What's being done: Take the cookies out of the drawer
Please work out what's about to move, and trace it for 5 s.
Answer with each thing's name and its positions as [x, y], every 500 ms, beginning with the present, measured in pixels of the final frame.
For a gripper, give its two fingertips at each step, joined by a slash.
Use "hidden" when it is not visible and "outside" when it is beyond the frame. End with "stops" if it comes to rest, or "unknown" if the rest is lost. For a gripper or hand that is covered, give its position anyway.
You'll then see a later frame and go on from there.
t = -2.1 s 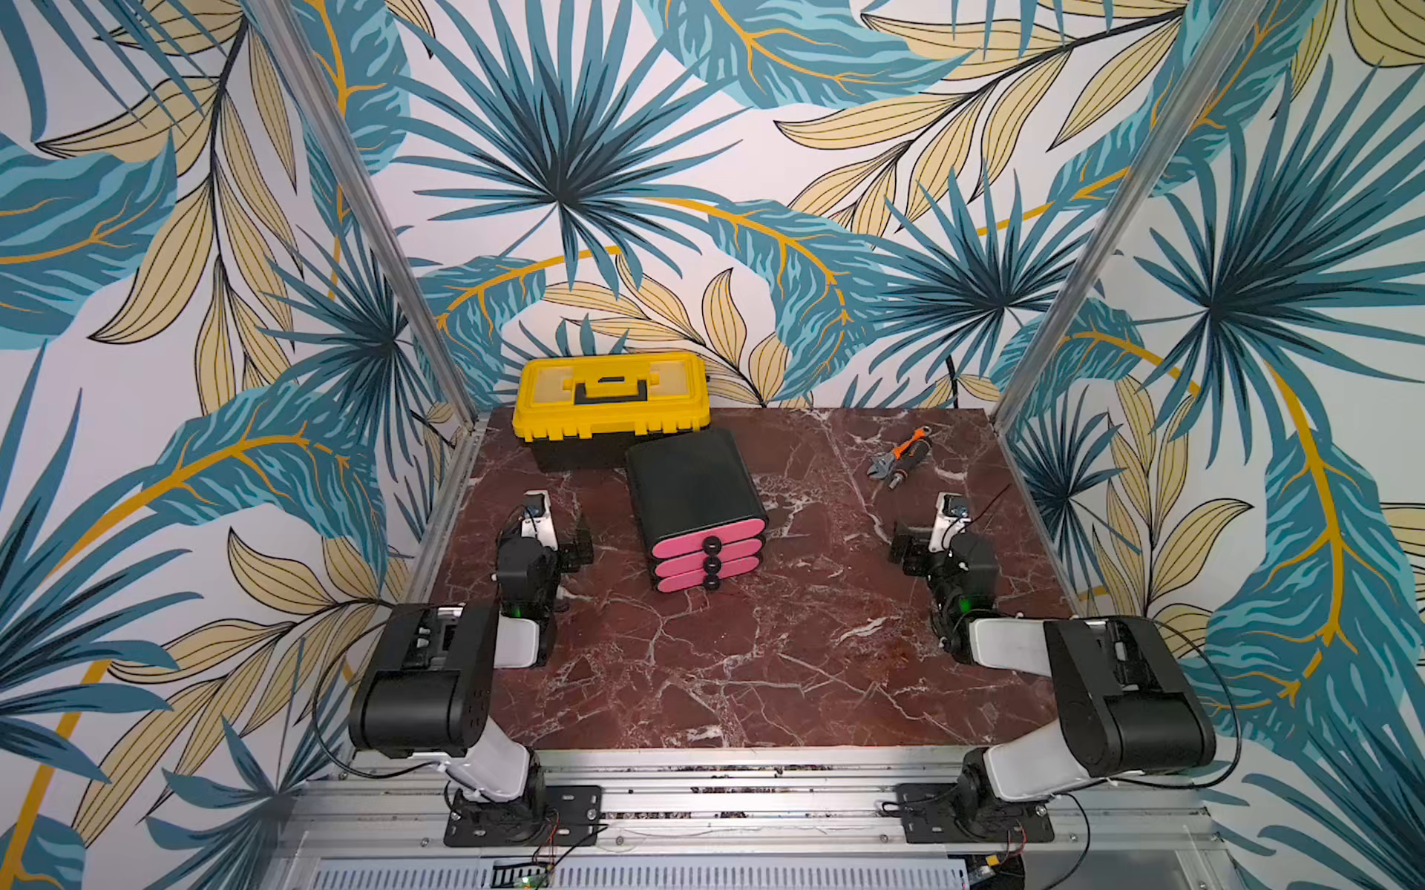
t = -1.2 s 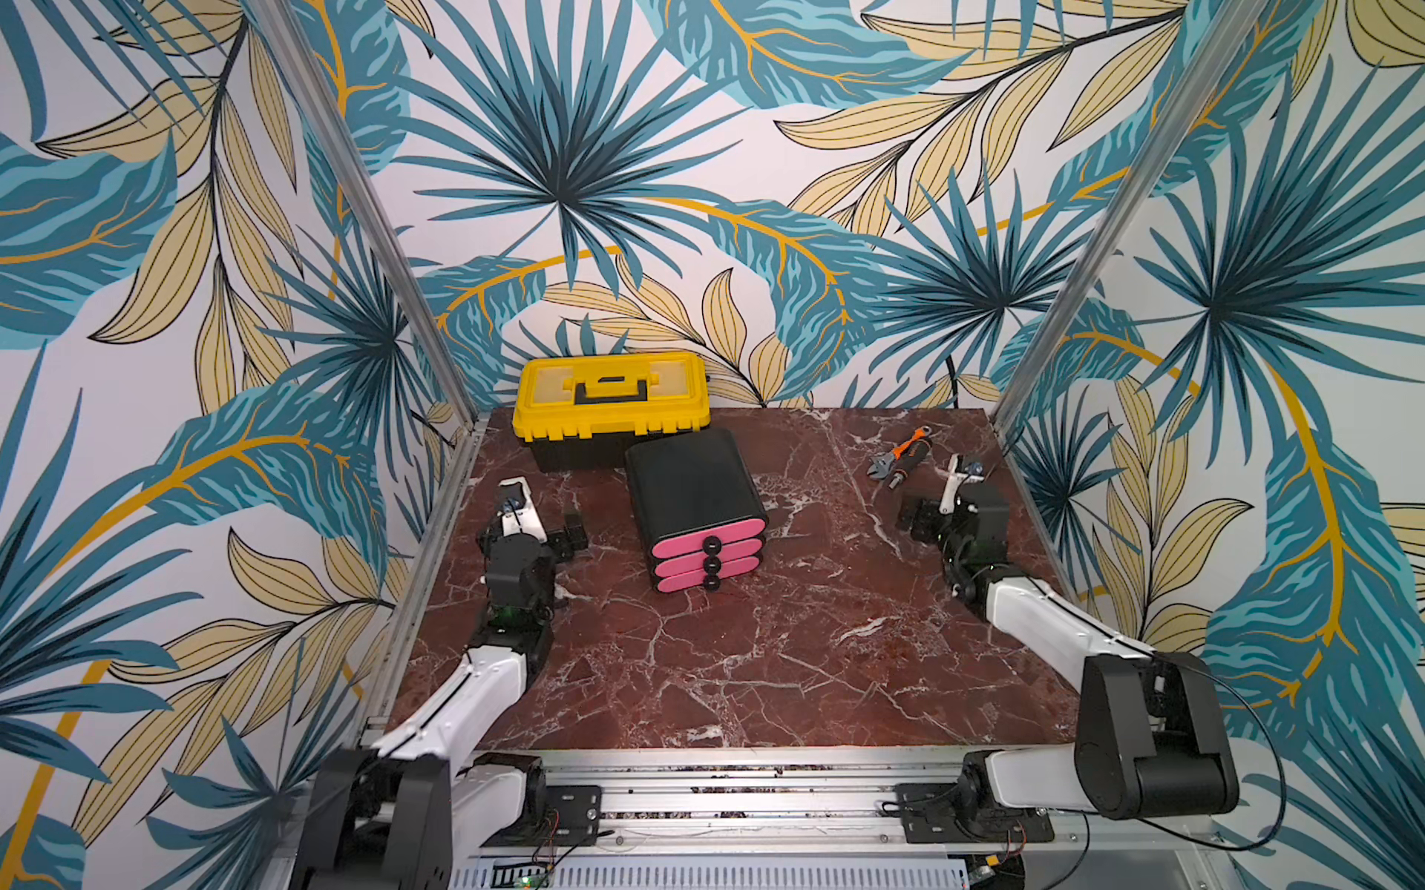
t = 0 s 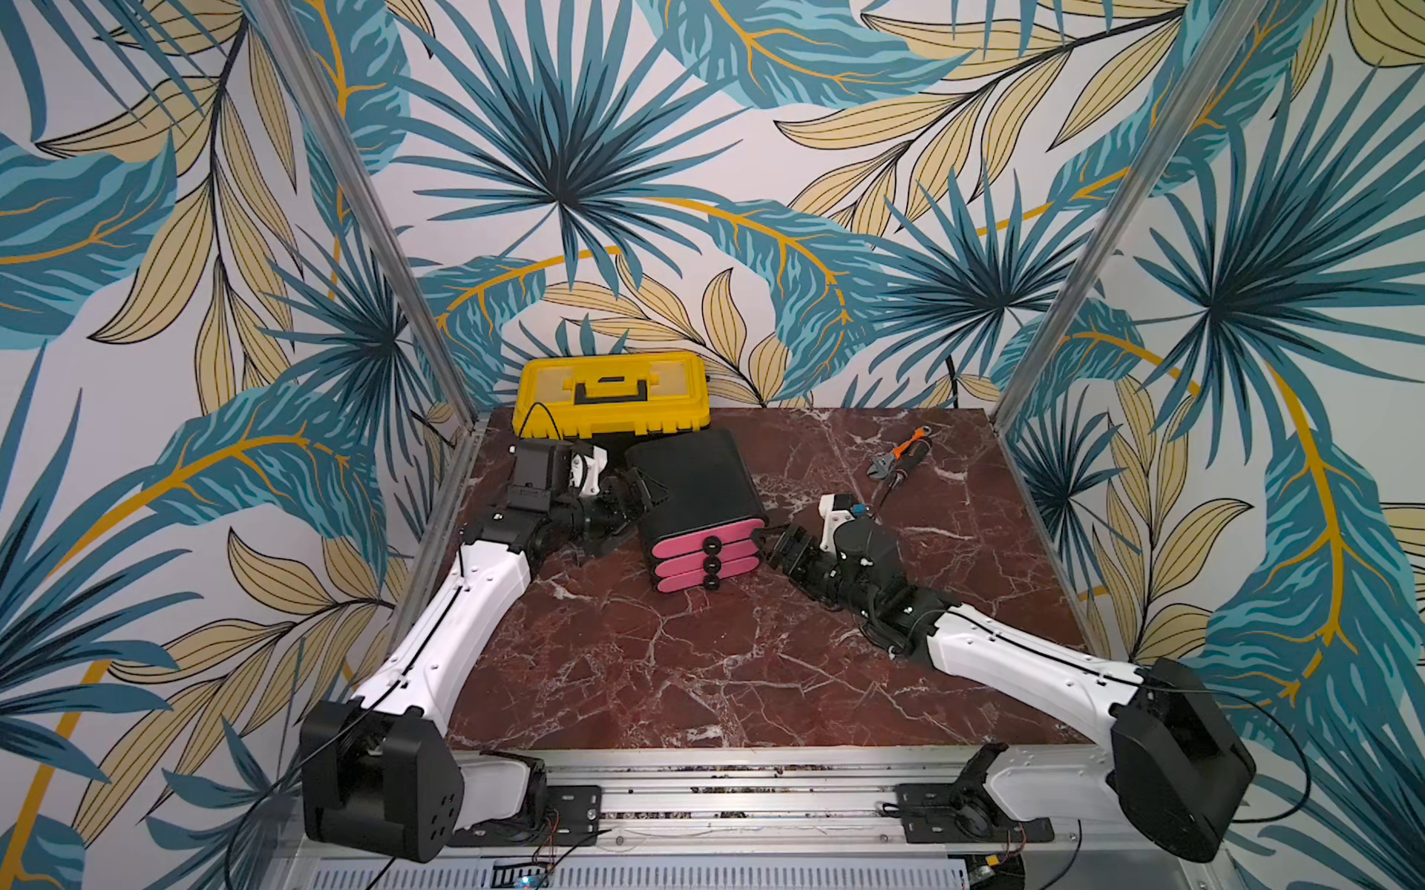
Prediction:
pink drawer with black knob: [699, 510] [701, 510] [701, 510] [700, 514] [700, 526] [703, 554] [709, 573] [714, 582] stops
black cookie packet: hidden hidden hidden hidden hidden [677, 560] [681, 581] [689, 601] stops
black cookie packet: hidden hidden hidden hidden hidden [711, 555] [716, 574] [722, 591] [726, 599] hidden [726, 599]
black cookie packet: hidden hidden hidden hidden hidden [740, 550] [745, 567] [748, 576] hidden hidden [753, 590]
robot's left gripper: [637, 527]/[672, 495] [649, 531]/[686, 500] [642, 547]/[683, 518] [637, 551]/[681, 525] [631, 548]/[677, 523] [631, 543]/[678, 520] [632, 548]/[678, 523] [628, 540]/[674, 512] [603, 537]/[649, 507] [587, 564]/[632, 529] [593, 566]/[636, 531]
robot's right gripper: [753, 534]/[777, 556] [711, 527]/[729, 544] [699, 543]/[715, 556] [704, 542]/[715, 550] [699, 565]/[713, 570] [706, 606]/[722, 610] [710, 624]/[729, 627] [729, 626]/[763, 630] [683, 603]/[725, 596] [674, 580]/[720, 573] [665, 575]/[708, 567]

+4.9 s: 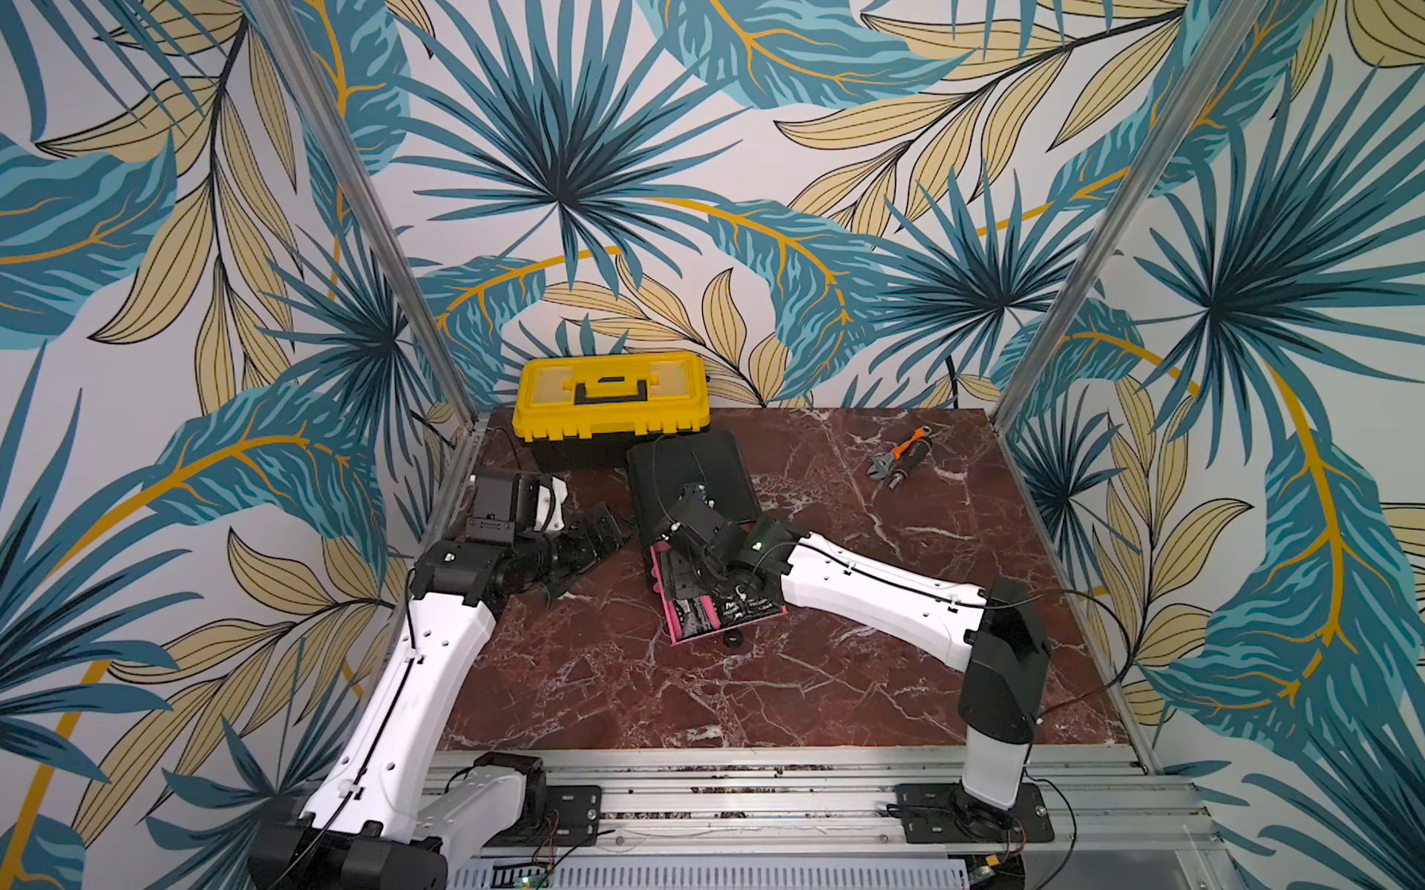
black cookie packet: hidden hidden hidden hidden hidden [873, 654] [888, 661] [888, 661] [882, 663] [848, 621] [819, 585]
robot's left gripper: [591, 565]/[635, 531] [595, 564]/[639, 529] [597, 552]/[641, 518] [608, 544]/[653, 513] [655, 513]/[702, 487] [691, 482]/[737, 453] [668, 489]/[717, 458] [665, 506]/[713, 475] [665, 507]/[713, 476] [660, 500]/[709, 470] [633, 495]/[682, 462]
robot's right gripper: [665, 574]/[709, 567] [670, 582]/[706, 575] [676, 581]/[699, 577] [693, 575]/[716, 570] [759, 563]/[784, 559] [819, 532]/[841, 534] [846, 575]/[892, 583] [866, 660]/[916, 669] [854, 652]/[890, 659] [839, 624]/[861, 630] [797, 576]/[821, 583]

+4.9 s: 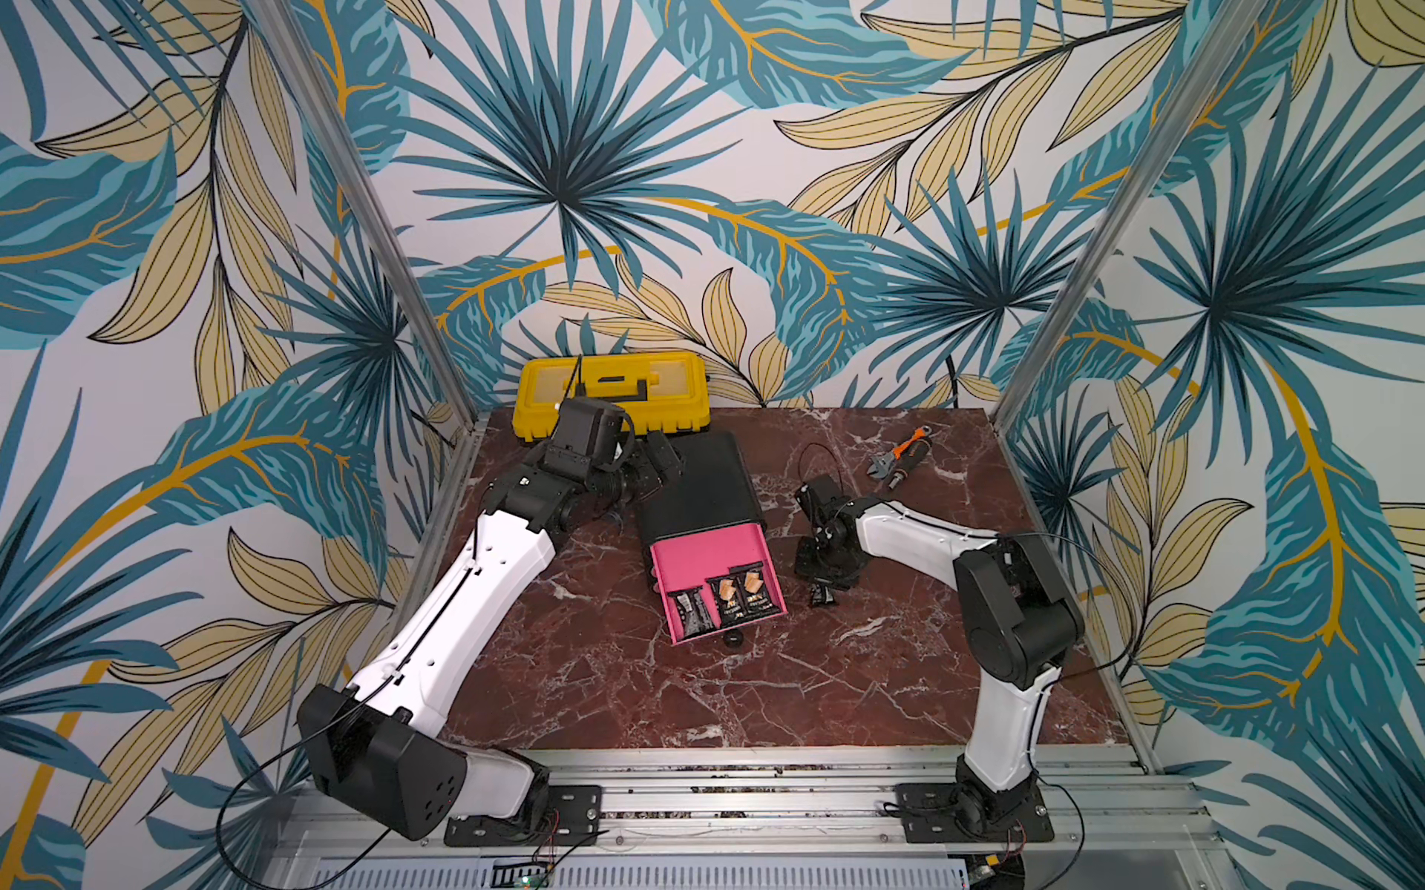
robot's left gripper: [634, 492]/[682, 458] [634, 501]/[683, 467] [647, 514]/[696, 486] [629, 541]/[673, 509] [617, 541]/[659, 506] [618, 544]/[662, 510] [619, 536]/[663, 502] [609, 536]/[655, 502] [614, 524]/[659, 490] [639, 506]/[686, 475] [656, 510]/[704, 483]
robot's right gripper: [801, 579]/[822, 585] [795, 558]/[837, 568] [818, 560]/[857, 571] [735, 595]/[777, 594] [692, 605]/[730, 598] [672, 627]/[712, 617] [663, 624]/[699, 616] [684, 613]/[707, 608] [691, 610]/[704, 606] [711, 589]/[724, 586] [768, 586]/[782, 582]

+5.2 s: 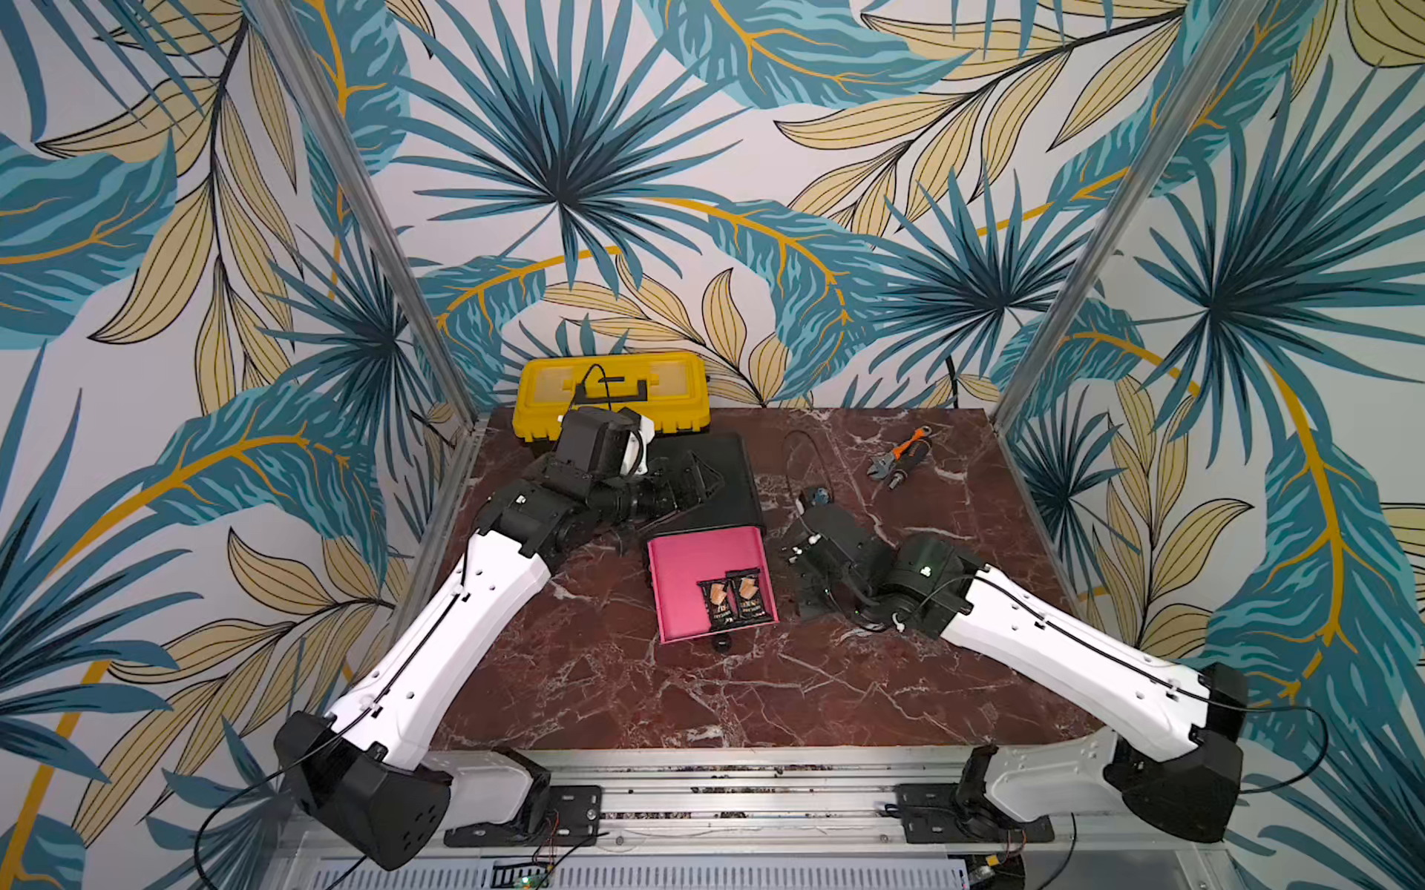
robot's left gripper: [673, 508]/[722, 482] [692, 507]/[742, 483] [659, 500]/[709, 471] [652, 501]/[702, 471] [627, 517]/[677, 485] [613, 534]/[661, 499] [642, 540]/[683, 504] [626, 548]/[670, 514] [591, 550]/[637, 514] [585, 555]/[632, 518] [622, 532]/[663, 495]
robot's right gripper: [797, 577]/[810, 575] [834, 573]/[847, 572] [794, 579]/[805, 578] [789, 580]/[800, 580] [783, 576]/[808, 578] [797, 544]/[833, 550] [742, 580]/[779, 581] [707, 603]/[744, 597] [704, 604]/[733, 598] [705, 603]/[719, 600] [713, 579]/[727, 576]

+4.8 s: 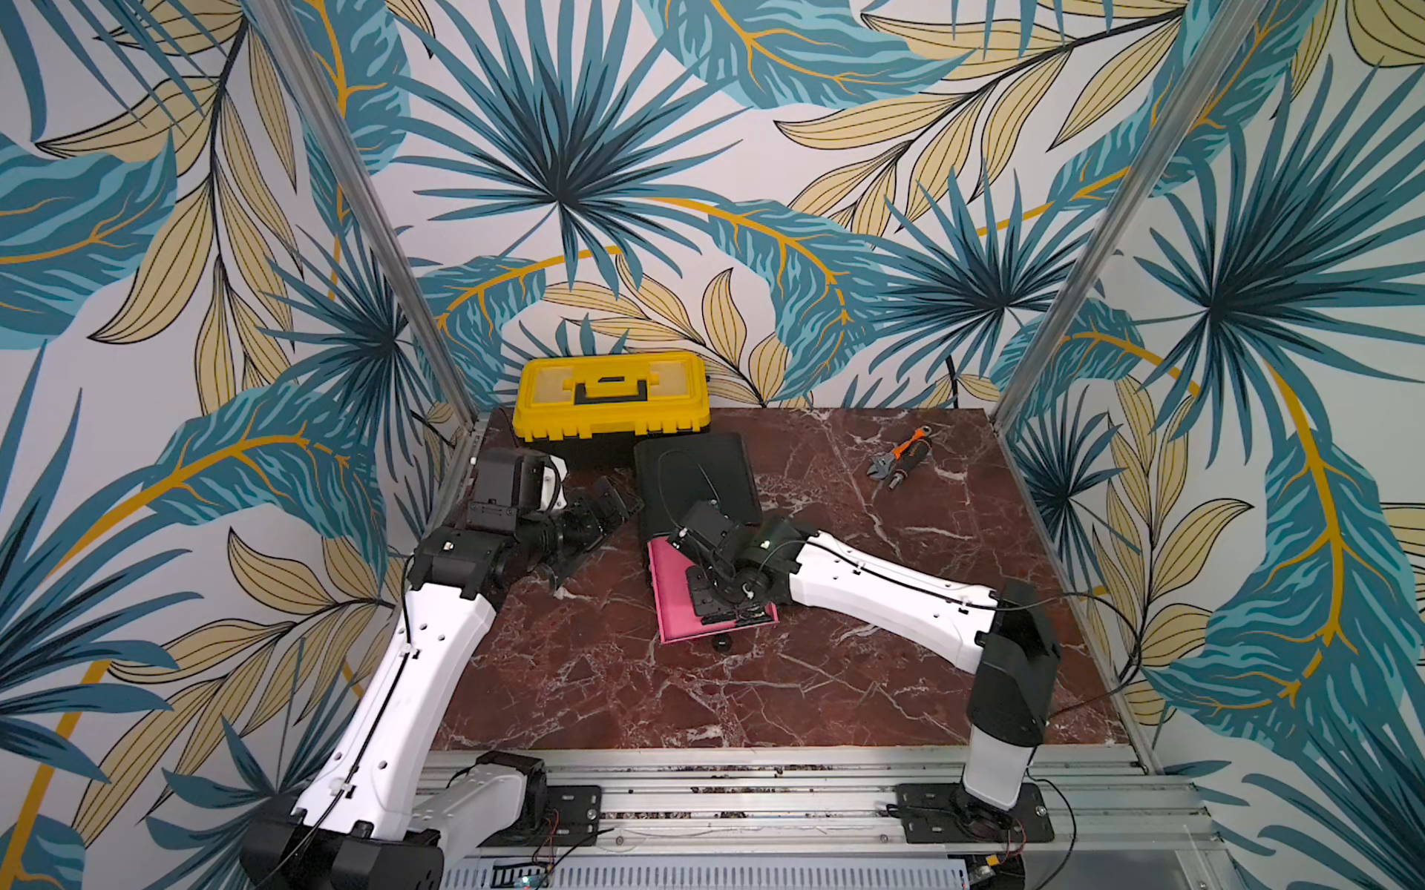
robot's left gripper: [599, 542]/[641, 504] [665, 527]/[707, 493] [679, 487]/[722, 452] [672, 482]/[714, 444] [671, 479]/[713, 440] [656, 475]/[696, 435] [634, 485]/[676, 447] [638, 527]/[680, 493] [631, 549]/[670, 514] stops
robot's right gripper: [703, 595]/[717, 592] [771, 567]/[785, 566] [850, 572]/[863, 572] [848, 578]/[860, 578] [834, 583]/[846, 584] [823, 577]/[854, 579] [800, 516]/[837, 524] [730, 560]/[772, 565] [716, 595]/[760, 594] [710, 601]/[754, 596] [699, 600]/[744, 594]

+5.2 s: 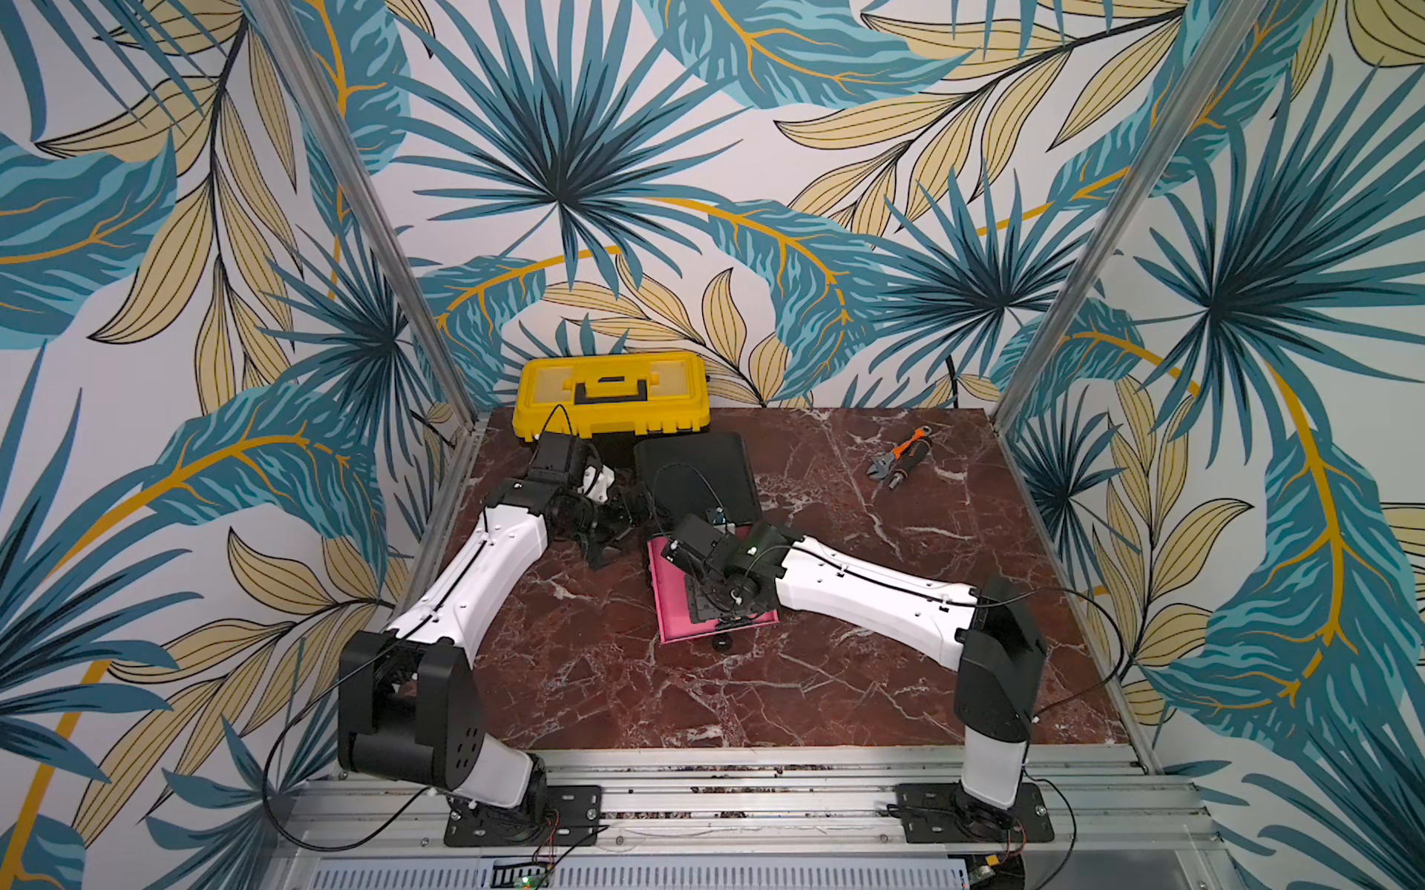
robot's left gripper: [631, 550]/[671, 516] [630, 546]/[671, 513] [627, 520]/[669, 487] [621, 501]/[664, 468] [639, 492]/[684, 460] [652, 464]/[695, 430] [642, 461]/[685, 426] [641, 456]/[684, 420] [638, 476]/[684, 441] [633, 501]/[680, 468] [639, 521]/[682, 489]
robot's right gripper: [700, 602]/[745, 595] [708, 606]/[738, 599] [717, 590]/[738, 586] [749, 582]/[770, 578] [822, 558]/[842, 558] [861, 567]/[879, 568] [855, 578]/[872, 579] [845, 583]/[879, 584] [831, 530]/[868, 536] [772, 523]/[810, 532] [782, 574]/[820, 585]

